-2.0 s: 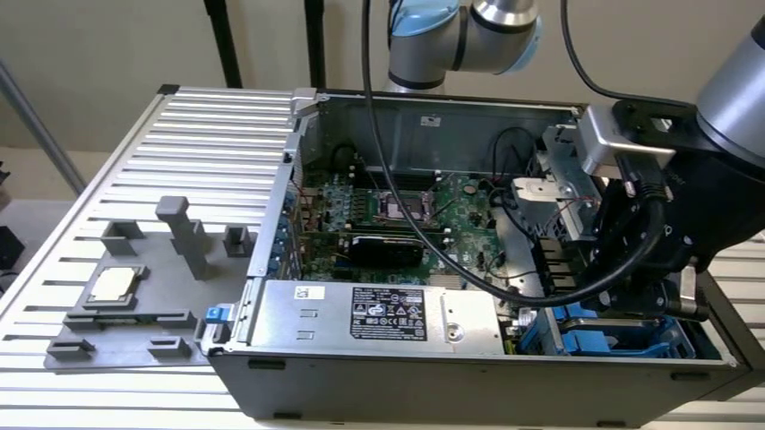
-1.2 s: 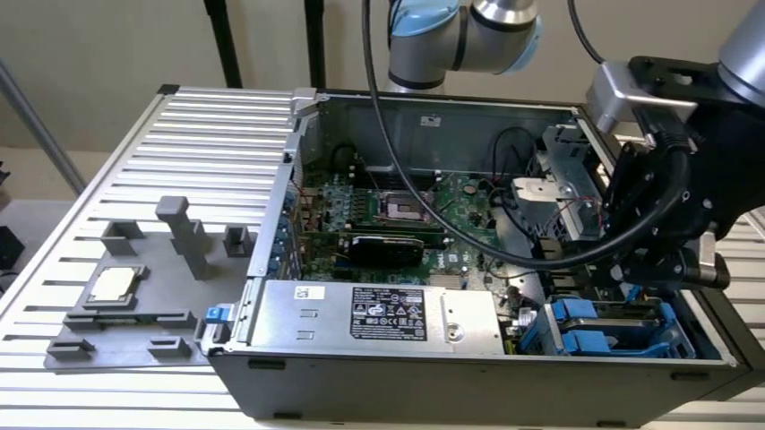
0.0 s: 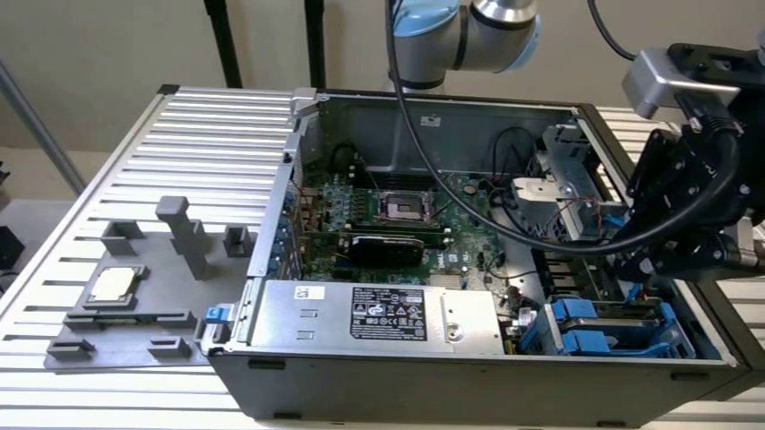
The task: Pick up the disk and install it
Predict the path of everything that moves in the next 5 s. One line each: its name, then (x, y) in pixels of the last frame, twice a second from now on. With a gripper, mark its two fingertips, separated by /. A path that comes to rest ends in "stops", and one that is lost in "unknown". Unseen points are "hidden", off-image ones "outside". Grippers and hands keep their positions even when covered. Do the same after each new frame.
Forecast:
gripper: (621, 247)/(629, 274) (628, 244)/(637, 270) (633, 246)/(642, 272) (630, 252)/(640, 278) (631, 255)/(640, 277) (634, 262)/(639, 274) (636, 265)/(638, 271) (632, 265)/(635, 271) (618, 265)/(620, 271) (612, 269)/(614, 275) (613, 277)/(615, 283)

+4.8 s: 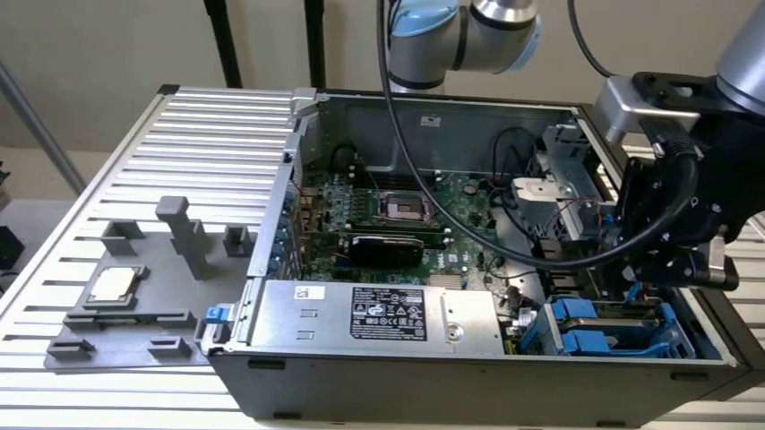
gripper: (613, 275)/(615, 281) (614, 278)/(616, 284) (614, 281)/(616, 287) (617, 284)/(619, 290) (616, 287)/(619, 293) (616, 289)/(619, 295) stops

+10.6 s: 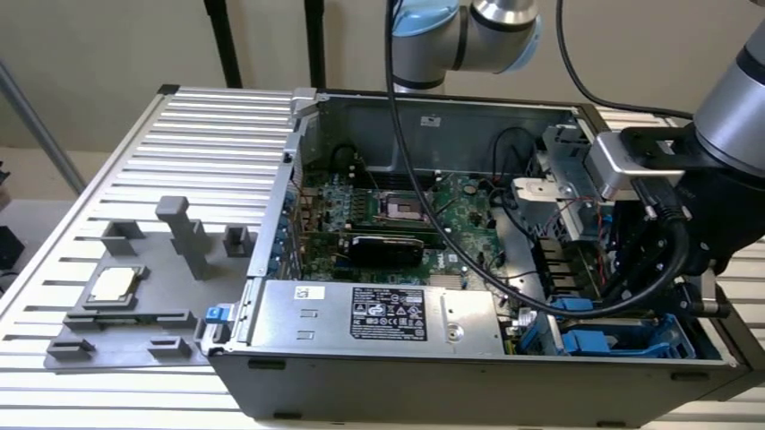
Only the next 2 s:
gripper: (612, 295)/(614, 301) (611, 295)/(614, 303) (611, 283)/(619, 302) (595, 279)/(603, 299) (593, 281)/(597, 291)

